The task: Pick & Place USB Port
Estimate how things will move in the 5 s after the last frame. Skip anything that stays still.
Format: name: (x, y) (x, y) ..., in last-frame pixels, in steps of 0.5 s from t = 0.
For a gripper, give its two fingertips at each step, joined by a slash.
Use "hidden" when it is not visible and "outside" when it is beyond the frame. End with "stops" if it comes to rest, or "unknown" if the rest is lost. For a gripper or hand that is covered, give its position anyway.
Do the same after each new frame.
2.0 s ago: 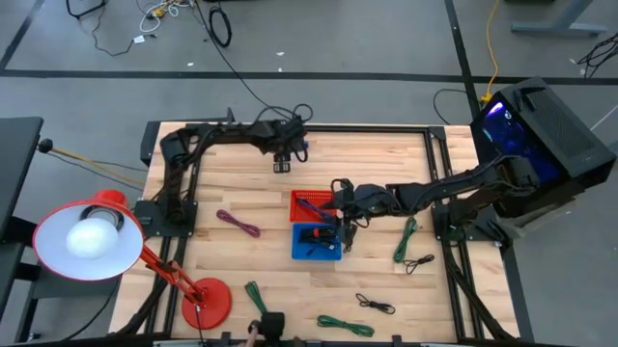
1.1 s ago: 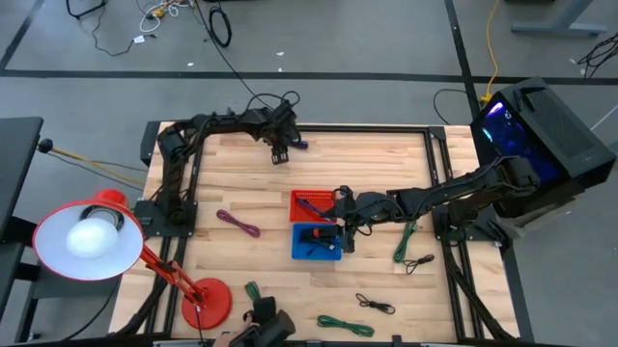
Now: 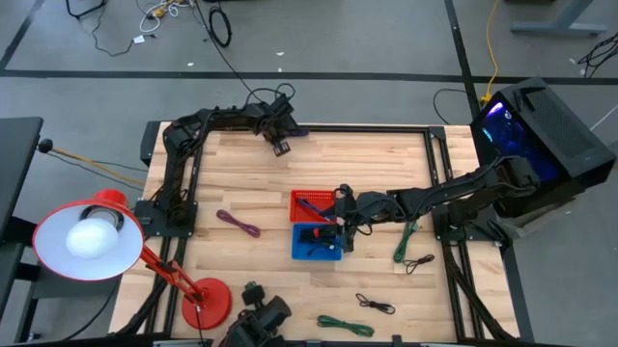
purple coiled cable: (290, 133) (290, 135) (301, 169) (309, 192) (315, 200) (317, 202) stops
robot's left gripper: (278, 139)/(278, 139) (279, 144)/(279, 144) (287, 170)/(287, 170) (294, 200)/(294, 200) (307, 206)/(307, 206) (310, 208)/(310, 208) (308, 208)/(308, 209) (306, 200)/(309, 206) (286, 195)/(286, 205) (241, 203)/(242, 214) (231, 211)/(231, 221)
robot's right gripper: (318, 227)/(319, 215) (319, 218)/(321, 207) (322, 211)/(324, 200) (321, 205)/(323, 193) (325, 197)/(328, 186) (326, 199)/(328, 187) (326, 199)/(328, 187) (326, 200)/(328, 188) stops

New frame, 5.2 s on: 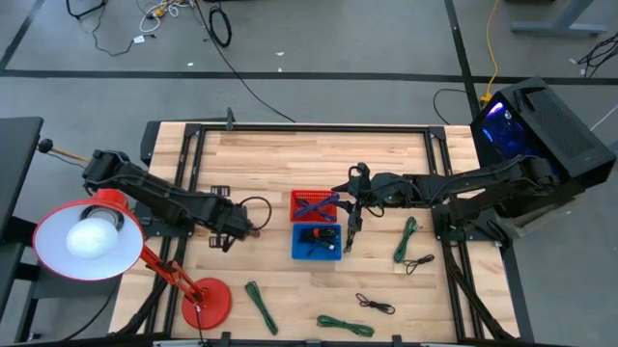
maroon coiled cable: (238, 224) (238, 224) (238, 224) (238, 224) (238, 224) (238, 224) (238, 224) hidden (282, 204) (310, 196) (318, 193)
robot's left gripper: (226, 211)/(226, 221) (224, 218)/(223, 227) (224, 223)/(223, 233) (228, 226)/(227, 236) (239, 225)/(237, 234) (240, 222)/(238, 231) (240, 226)/(239, 227) (257, 220)/(257, 221) (287, 206)/(287, 207) (314, 189)/(314, 190) (319, 190)/(319, 191)

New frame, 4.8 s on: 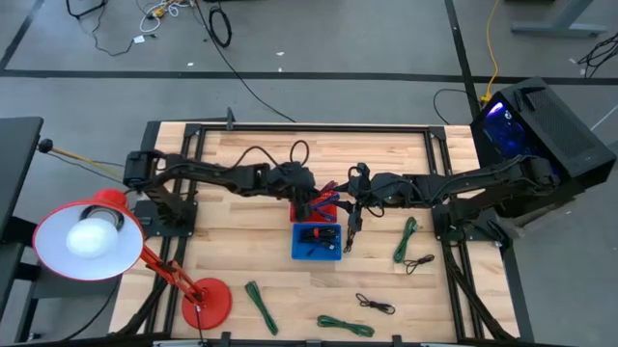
robot's left gripper: (320, 194)/(320, 195) (316, 190)/(316, 191) (314, 195)/(316, 198) (320, 185)/(324, 193) (308, 191)/(310, 202) (299, 207)/(300, 218) stops
robot's right gripper: (330, 202)/(332, 190) (330, 202)/(332, 191) (330, 202)/(332, 191) (330, 202)/(333, 191) (353, 224)/(356, 214) (389, 249)/(395, 241) (406, 263)/(413, 256) (410, 271)/(417, 262) (409, 270)/(414, 263) (419, 269)/(419, 269) (395, 251)/(395, 251)

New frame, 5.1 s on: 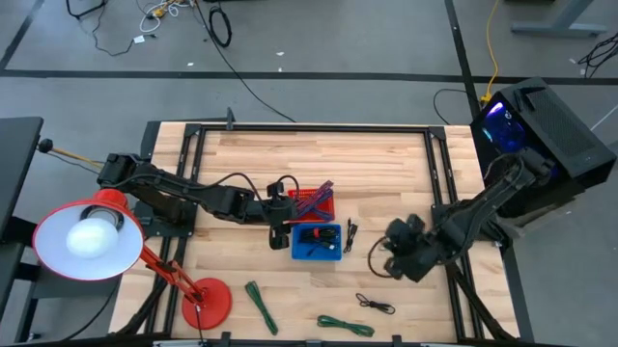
black coiled cable: hidden (335, 243) (315, 247) (317, 249) (316, 250) (312, 251) stops
green coiled cable: (406, 240) (406, 240) (406, 240) (406, 240) (406, 240) (406, 240) (406, 240) (406, 240) hidden (401, 242) (393, 244)
robot's right gripper: (384, 246)/(384, 246) (329, 235)/(329, 235) (308, 252)/(308, 252) (312, 247)/(312, 247) (313, 248)/(313, 247) (311, 247)/(313, 239) (334, 226)/(336, 216) (400, 228)/(406, 220) (408, 243)/(415, 238) (409, 247)/(417, 241) (389, 242)/(397, 237)

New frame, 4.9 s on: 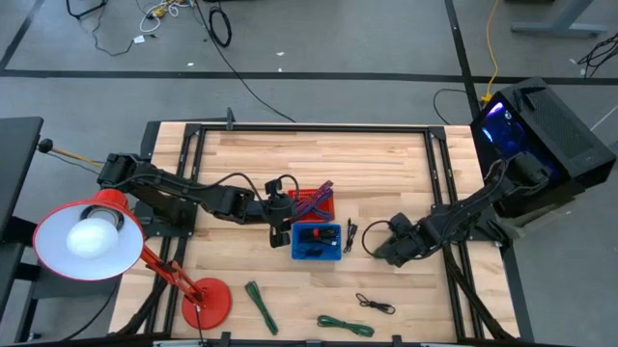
green coiled cable: (394, 244) (392, 244) (390, 244) (389, 245) (387, 245) (385, 242) hidden (333, 194) (314, 185) (312, 194) (310, 203)
robot's right gripper: (392, 245)/(400, 240) (381, 245)/(387, 238) (376, 253)/(379, 243) (380, 252)/(379, 242) (383, 251)/(382, 241) (379, 244)/(379, 243) (369, 224)/(369, 224) (328, 191)/(328, 191) (309, 184)/(309, 184) (312, 198)/(312, 198) (313, 208)/(313, 208)

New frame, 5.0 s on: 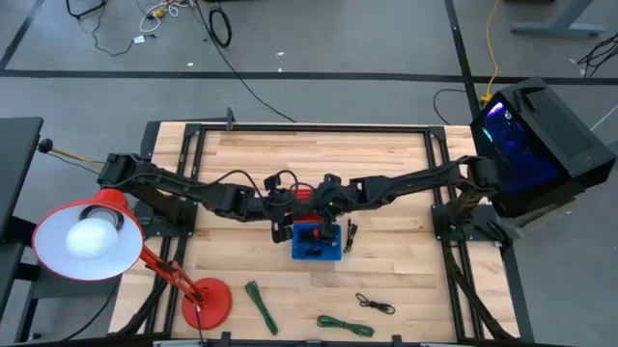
green coiled cable: (262, 307) (262, 307) (262, 307) (262, 307) (262, 307) (262, 307) (262, 307) (266, 303) (271, 299) (272, 272) (267, 224)
robot's left gripper: (298, 202)/(301, 213) (299, 201)/(301, 213) (298, 201)/(301, 212) (298, 201)/(301, 212) (290, 212)/(292, 223) (258, 268)/(255, 279) (259, 290)/(255, 301) (261, 296)/(255, 307) (259, 297)/(259, 298) (262, 275)/(262, 275) (255, 210)/(255, 211)
robot's right gripper: (313, 208)/(313, 208) (310, 205)/(310, 205) (307, 206)/(307, 205) (306, 208)/(307, 203) (297, 219)/(298, 212) (301, 222)/(302, 215) (295, 218)/(296, 211) (298, 219)/(298, 212) (298, 219)/(299, 211) (312, 207)/(313, 200) (322, 211)/(323, 204)

